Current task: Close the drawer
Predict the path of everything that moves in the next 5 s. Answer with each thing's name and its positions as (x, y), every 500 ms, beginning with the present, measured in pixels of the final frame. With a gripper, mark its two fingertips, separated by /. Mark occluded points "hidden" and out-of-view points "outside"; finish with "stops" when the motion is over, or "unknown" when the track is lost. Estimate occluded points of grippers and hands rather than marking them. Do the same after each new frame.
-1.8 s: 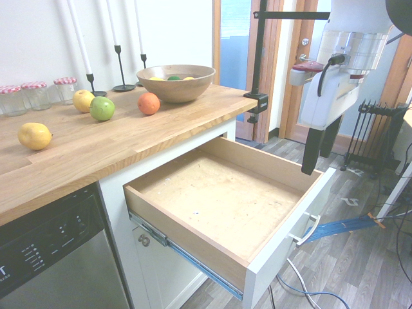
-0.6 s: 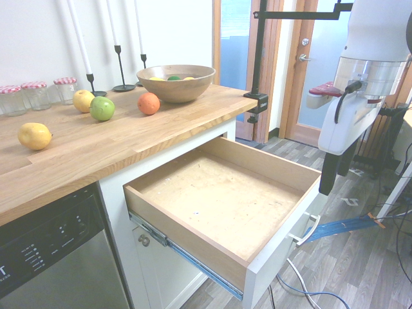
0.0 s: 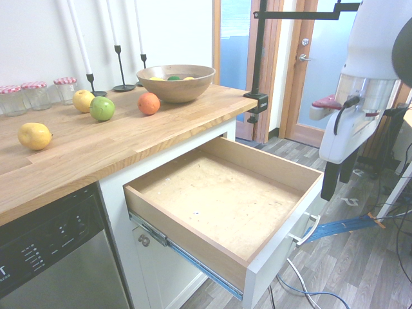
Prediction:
wooden drawer with white front: (227, 210) (227, 210) (227, 210) (227, 210) (227, 210) (227, 210) (226, 210) (225, 209) (225, 209) (222, 207) (209, 199)
robot gripper with black fingers: (326, 199)/(344, 182) (327, 219)/(344, 201) (328, 238)/(345, 219) (330, 254)/(346, 234) (327, 260)/(343, 240) (314, 258)/(330, 237) (311, 253)/(323, 238) (311, 248)/(319, 240) (313, 246)/(317, 243) (309, 243)/(313, 240) (290, 229)/(294, 228)

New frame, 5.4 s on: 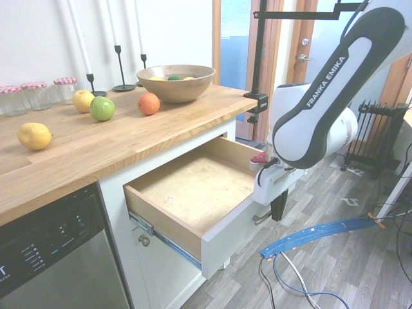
wooden drawer with white front: (198, 193) (188, 187) (177, 181) (170, 177) (163, 173) (160, 172) stops
robot gripper with black fingers: (275, 220)/(279, 219) (257, 211)/(261, 210) (240, 202)/(243, 201) (226, 193)/(229, 192) (216, 188)/(219, 187) (211, 186)/(214, 185) (210, 186)/(213, 185) (210, 186)/(214, 184) (207, 188)/(218, 183) (211, 190)/(229, 181) (225, 187)/(247, 176)

